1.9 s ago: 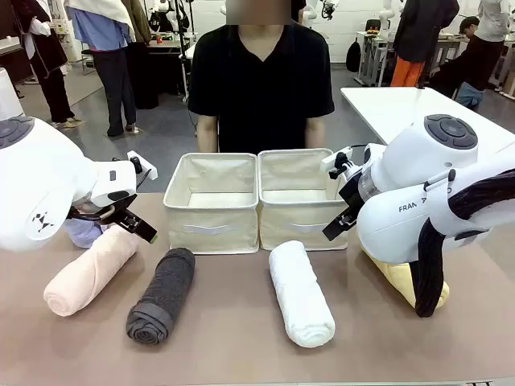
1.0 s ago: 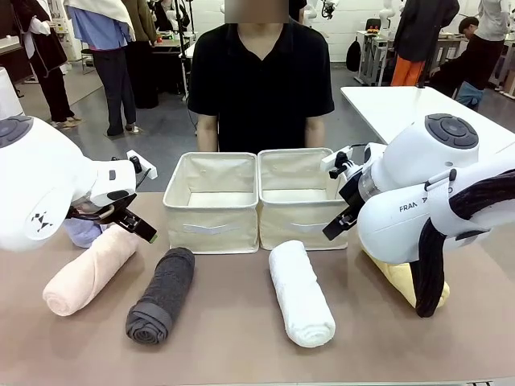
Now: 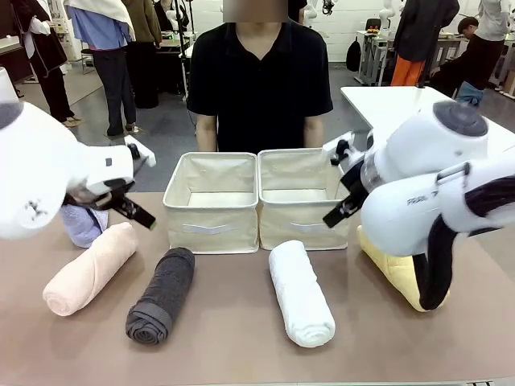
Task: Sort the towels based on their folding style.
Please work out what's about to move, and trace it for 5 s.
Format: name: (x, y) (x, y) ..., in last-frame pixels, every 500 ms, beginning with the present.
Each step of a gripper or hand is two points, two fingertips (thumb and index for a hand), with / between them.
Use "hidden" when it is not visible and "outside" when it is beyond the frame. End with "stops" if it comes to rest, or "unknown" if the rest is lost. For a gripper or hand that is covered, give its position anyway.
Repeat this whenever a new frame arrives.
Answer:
hand on the right: outside outside outside outside outside outside outside (273, 134)/(274, 142) (274, 167)/(287, 178) (276, 222)/(307, 238) (279, 277)/(327, 298)
robot's left gripper: (154, 230)/(128, 213) (113, 152)/(84, 128) (66, 114)/(34, 82) (66, 115)/(34, 82) (57, 113)/(35, 96) outside outside outside outside stops
robot's right gripper: (354, 208)/(327, 227) (416, 134)/(377, 159) (461, 105)/(409, 145) (458, 108)/(408, 146) (456, 95)/(425, 114) (513, 73)/outside outside outside outside stops

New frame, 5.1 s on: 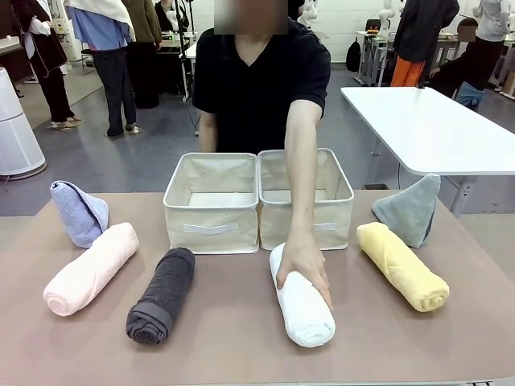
white rolled towel: (301, 294) (298, 188) (297, 136) (297, 161) (297, 187) stops
hand on the right: (279, 288)/(332, 310) (296, 183)/(306, 200) (303, 131)/(289, 146) (296, 160)/(284, 175) (290, 189)/(280, 203) (284, 164)/(279, 179) outside outside outside (341, 150)/(350, 155) (357, 147)/(366, 156)
robot's left gripper: outside outside outside (38, 146)/(6, 137) (90, 167)/(55, 165) (75, 166)/(36, 165) (80, 169)/(42, 168) (81, 184)/(39, 187) (88, 200)/(46, 203) (77, 207)/(66, 208) (71, 208)/(67, 208)

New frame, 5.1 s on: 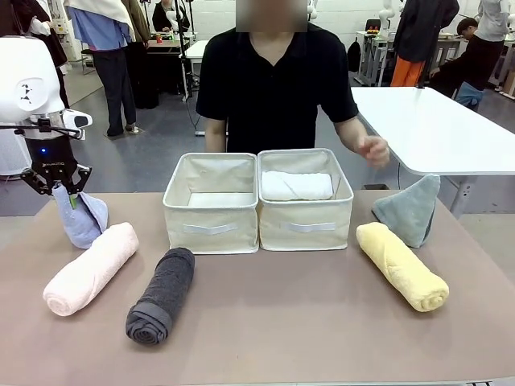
yellow rolled towel: (402, 266) (402, 266) (402, 265) (403, 169) (325, 141) (297, 177) (299, 194) stops
blue triangle-folded towel: (81, 216) (71, 206) (20, 161) (18, 160) (63, 117) (144, 111) (188, 127) (196, 143) (200, 168) (201, 189) (200, 205)
hand on the right: (362, 146)/(371, 156) (389, 256)/(430, 268) (386, 265)/(430, 269) (386, 164)/(421, 170) (322, 135)/(324, 149) (291, 172)/(279, 186) (287, 186)/(285, 205) (289, 186)/(288, 205) (295, 189)/(290, 205) (299, 192)/(290, 204) (301, 193)/(294, 205)
robot's left gripper: (73, 208)/(64, 209) (59, 193)/(51, 193) outside outside (17, 89)/(10, 87) (119, 89)/(117, 86) (170, 106)/(170, 102) (178, 116)/(179, 112) (182, 142)/(183, 138) (184, 167)/(186, 163) (183, 187)/(185, 184)

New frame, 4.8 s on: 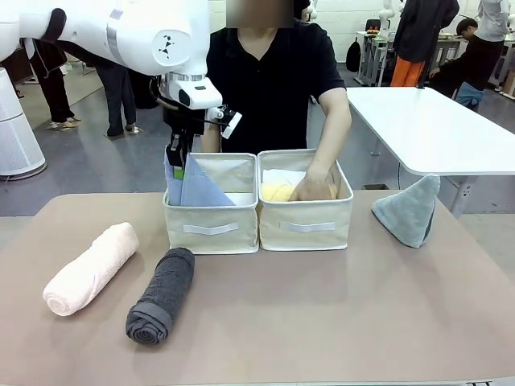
pink rolled towel: (92, 269) (92, 269) (92, 269) (92, 269) (92, 269) (92, 269) (92, 269) (92, 269) (92, 269) (94, 257) (104, 196)
blue triangle-folded towel: (200, 199) (200, 212) (200, 216) (197, 215) (195, 213) stops
hand on the left: outside outside outside outside outside outside outside outside outside (110, 246)/(70, 247) (125, 196)/(83, 196)
hand on the right: (299, 192)/(289, 204) (304, 195)/(303, 207) (299, 195)/(307, 203) outside outside outside outside outside outside outside outside
robot's left gripper: (182, 179)/(184, 175) (187, 198)/(189, 194) (187, 208)/(191, 200) (187, 210)/(191, 199) (184, 206)/(192, 188) (181, 193)/(187, 174) (88, 133)/(88, 118) outside outside stops

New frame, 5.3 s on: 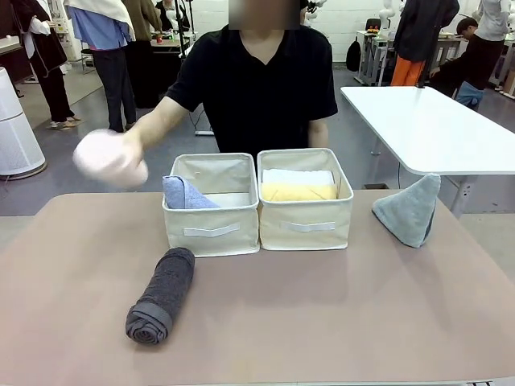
pink rolled towel: (109, 159) (222, 143) (302, 193) (301, 210) stops
hand on the left: (134, 166)/(90, 165) (225, 138)/(214, 142) (301, 187)/(311, 202) (300, 194)/(303, 205) (307, 184)/(303, 196) (261, 153)/(259, 162) (201, 115)/(204, 122) (205, 117)/(207, 125) (228, 116)/(228, 125) (230, 108)/(229, 117) (184, 192)/(163, 208)
robot's right gripper: outside outside outside/(511, 92) outside (474, 97)/(436, 100) (465, 122)/(424, 122) (460, 156)/(422, 152) (460, 156)/(423, 152) (449, 171)/(413, 171) (448, 190)/(412, 189) (437, 207)/(416, 206)

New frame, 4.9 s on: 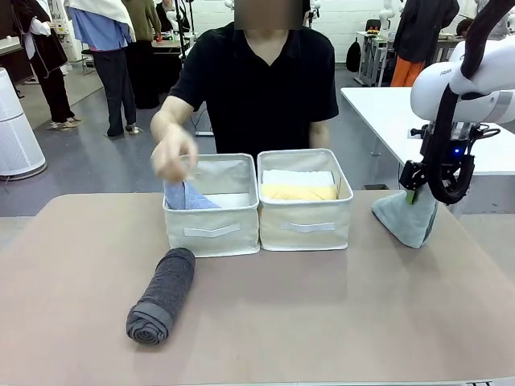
dark gray rolled towel: (162, 297) (162, 297) (145, 275) (115, 240) (175, 130) (299, 147) (300, 174) (301, 189) stops
gray-green triangle-folded towel: (410, 211) (411, 212) (414, 208) (418, 202) (438, 179) (451, 187) (488, 207) (506, 213) (479, 193) (434, 171) (414, 166)
hand on the left: (194, 163)/(178, 178) (175, 265)/(131, 291) (166, 260)/(118, 286) (135, 224)/(98, 239) (188, 123)/(165, 150) (304, 134)/(316, 154) (305, 167)/(318, 183) (299, 167)/(310, 176) (290, 138)/(298, 139) outside outside
robot's right gripper: (439, 206)/(415, 206) (436, 207)/(418, 207) (431, 206)/(422, 206) (441, 193)/(431, 193) (458, 156)/(447, 158) (487, 172)/(476, 175) outside outside outside (455, 154)/(446, 156) (447, 149)/(438, 151)

